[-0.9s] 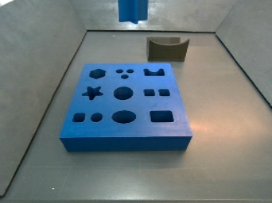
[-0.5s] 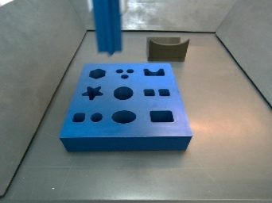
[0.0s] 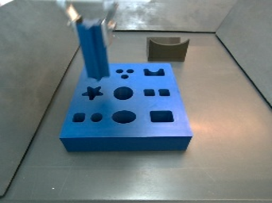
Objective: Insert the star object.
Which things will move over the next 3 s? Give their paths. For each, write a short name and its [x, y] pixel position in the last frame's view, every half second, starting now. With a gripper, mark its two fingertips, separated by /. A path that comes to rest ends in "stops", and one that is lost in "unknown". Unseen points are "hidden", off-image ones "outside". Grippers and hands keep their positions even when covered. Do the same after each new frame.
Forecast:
blue star peg: [94, 51] [87, 65] [87, 72] [90, 79] [89, 85] [87, 91] [86, 96]
blue board with shaped holes: [126, 105] [126, 105] [126, 105] [127, 105] [125, 107] [123, 109] [121, 112]
gripper: [103, 45]/[84, 43] [93, 64]/[76, 61] [97, 68]/[79, 65] [99, 76]/[83, 73] [99, 80]/[82, 76] [97, 83]/[81, 79] [94, 92]/[78, 88]

